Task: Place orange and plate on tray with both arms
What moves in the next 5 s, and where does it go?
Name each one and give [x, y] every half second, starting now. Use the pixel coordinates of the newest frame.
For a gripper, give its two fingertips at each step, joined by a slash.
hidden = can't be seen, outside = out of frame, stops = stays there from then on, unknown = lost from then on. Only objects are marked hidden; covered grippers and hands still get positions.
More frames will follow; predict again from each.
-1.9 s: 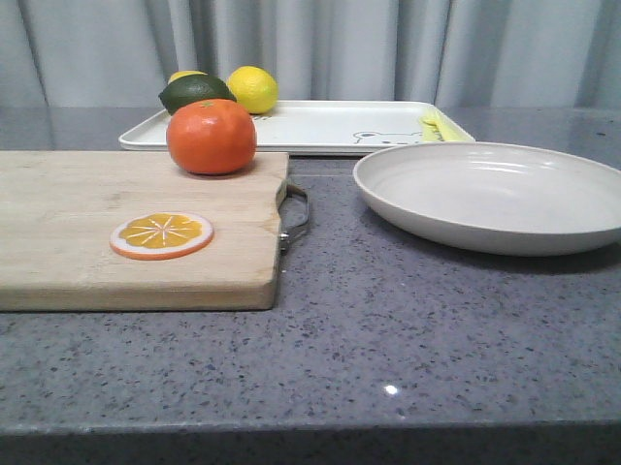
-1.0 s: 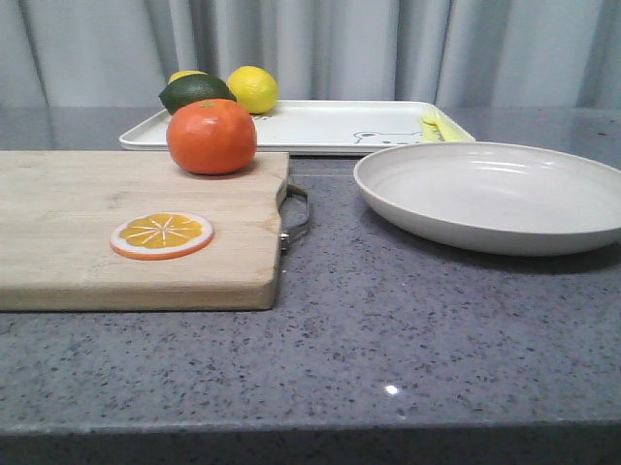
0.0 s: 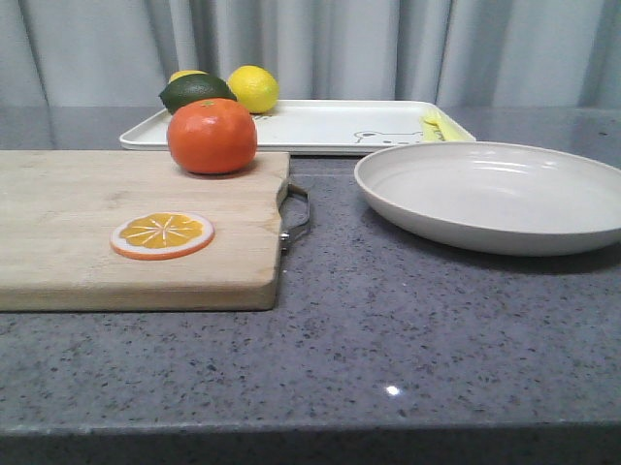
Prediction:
whole orange: [212, 137] [212, 137] [212, 137] [212, 137] [212, 137] [213, 137] [215, 137] [219, 136] [220, 136] [253, 133] [335, 127]
robot's left gripper: outside outside outside outside [52, 2]/outside [174, 57]/[219, 50] [201, 112]/[245, 110] [210, 130]/[254, 129] [213, 130]/[252, 130] [215, 130]/[251, 128] [259, 48]/[295, 40]

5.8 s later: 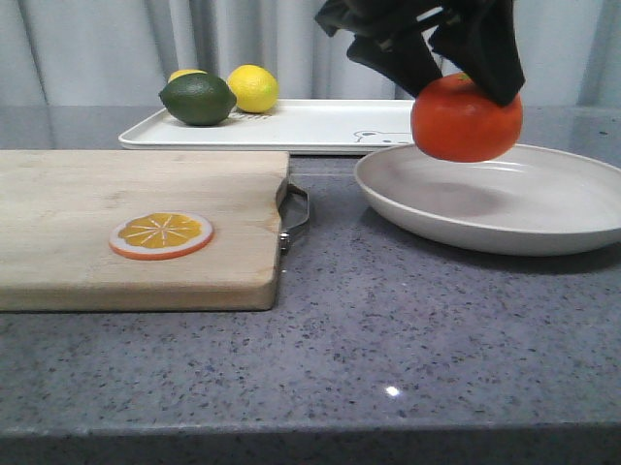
whole orange: [467, 117] [470, 148] [468, 169] [471, 172] stops
robot's left gripper: [460, 96]/[514, 93] [469, 124]/[523, 123] [466, 149]/[520, 151] [461, 149]/[526, 152] [468, 121]/[546, 119] [432, 35]/[506, 33] outside outside outside outside outside

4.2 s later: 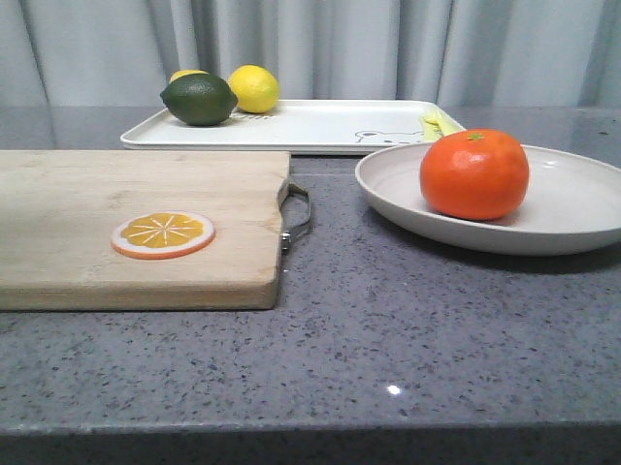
whole orange: [475, 174] [475, 174] [475, 174] [475, 174] [475, 174] [475, 174] [476, 177] [465, 138] [415, 39] [352, 21] [321, 67]
round off-white plate: [498, 198] [498, 198] [498, 198] [498, 198] [498, 198] [498, 198] [500, 201] [492, 162] [439, 66] [369, 45] [335, 86]
robot's right gripper: outside outside outside [607, 173]/outside [609, 185]/outside [613, 196]/outside outside [614, 179]/[619, 181] [563, 38]/[568, 40] [446, 32]/[450, 34] [405, 83]/[408, 84]

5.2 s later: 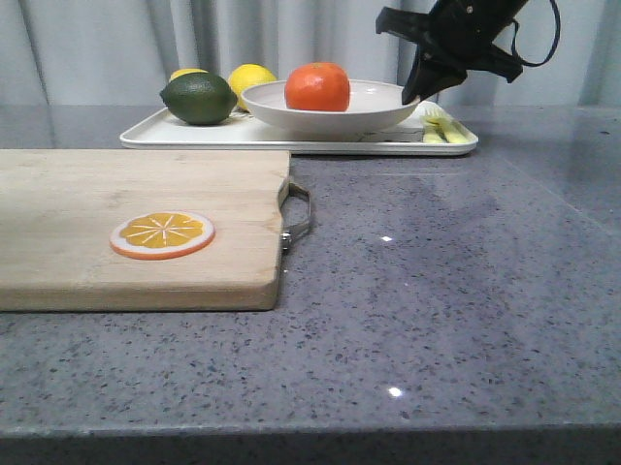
whole orange: [317, 90] [318, 101] [317, 103] stops
round off-white plate: [331, 107] [332, 115] stops
robot's right gripper: [403, 99]/[405, 100] [402, 115]/[405, 116] [402, 117]/[405, 118] [395, 115]/[411, 120] [413, 55]/[443, 64] outside outside outside stops

